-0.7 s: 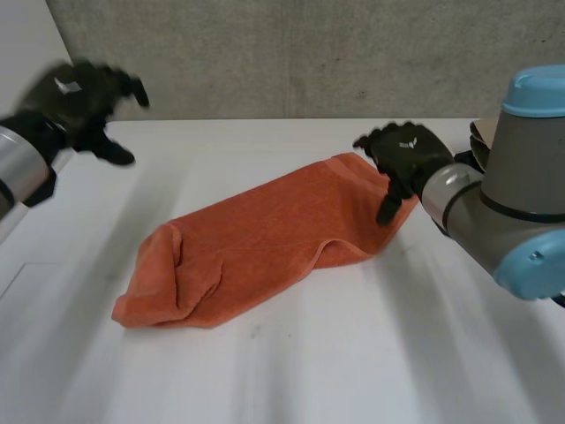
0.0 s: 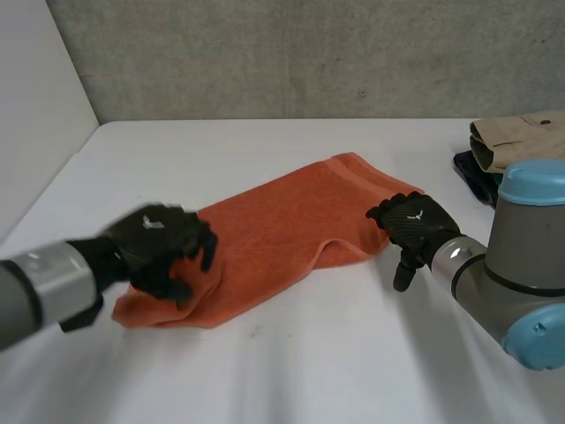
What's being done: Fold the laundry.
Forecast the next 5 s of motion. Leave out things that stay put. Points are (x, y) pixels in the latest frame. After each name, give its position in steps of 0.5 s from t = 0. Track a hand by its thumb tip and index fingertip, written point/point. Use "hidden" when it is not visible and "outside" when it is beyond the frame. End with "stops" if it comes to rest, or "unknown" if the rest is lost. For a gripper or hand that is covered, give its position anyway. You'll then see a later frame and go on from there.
orange towel: (267, 239) (268, 236) (260, 225) (231, 211) (257, 281) (260, 278) (244, 253) (218, 211) (238, 224) (287, 167) (320, 94)
left robot hand: (187, 295)/(206, 267) (176, 276)/(199, 244) (164, 226)/(184, 195) (147, 80)/(143, 63) (150, 90)/(152, 62) (195, 308)/(232, 247) (187, 237)/(206, 207) (167, 127)/(170, 99) (167, 152)/(170, 127) (156, 118)/(160, 97) (142, 70)/(149, 50)
right robot hand: (400, 288)/(367, 216) (403, 287)/(369, 216) (396, 283)/(366, 212) (353, 268)/(342, 199) (341, 267)/(334, 197) (376, 280)/(360, 208) (371, 292)/(352, 220) (343, 263)/(338, 219) (406, 194)/(405, 172) (462, 109)/(459, 85) (462, 86)/(453, 56)

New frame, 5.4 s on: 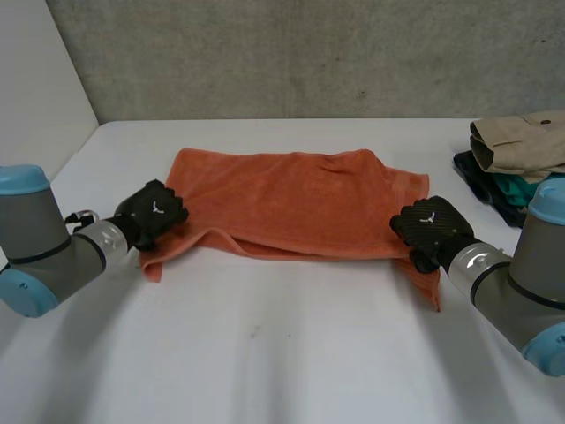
orange towel: (291, 207) (294, 207) (306, 201) (291, 197) (285, 178) (286, 177) (290, 205) (302, 276) (290, 157) (282, 42) (299, 238)
left robot hand: (152, 246)/(181, 223) (158, 265)/(177, 224) (117, 200)/(129, 172) (101, 138)/(112, 117) (111, 151)/(120, 132) (116, 182)/(125, 162) (109, 213)/(121, 187) (76, 302)/(115, 272) (95, 84)/(108, 62) (64, 58)/(69, 35) (76, 297)/(109, 270)
right robot hand: (422, 268)/(395, 228) (427, 263)/(409, 229) (453, 225)/(441, 198) (477, 178)/(456, 154) (453, 190)/(430, 161) (439, 222)/(419, 192) (456, 259)/(444, 238) (536, 310)/(503, 290) (512, 112)/(500, 88) (513, 74)/(506, 46) (524, 300)/(501, 279)

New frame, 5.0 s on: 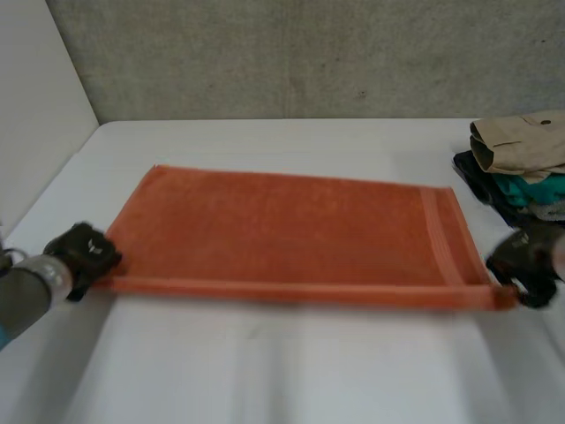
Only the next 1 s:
orange towel: (299, 238) (297, 258) (295, 273)
left robot hand: (76, 297)/(109, 270) (100, 256)/(125, 233) (120, 223)/(137, 202)
right robot hand: (524, 300)/(501, 279) (495, 339)/(458, 284) (471, 369)/(424, 288)

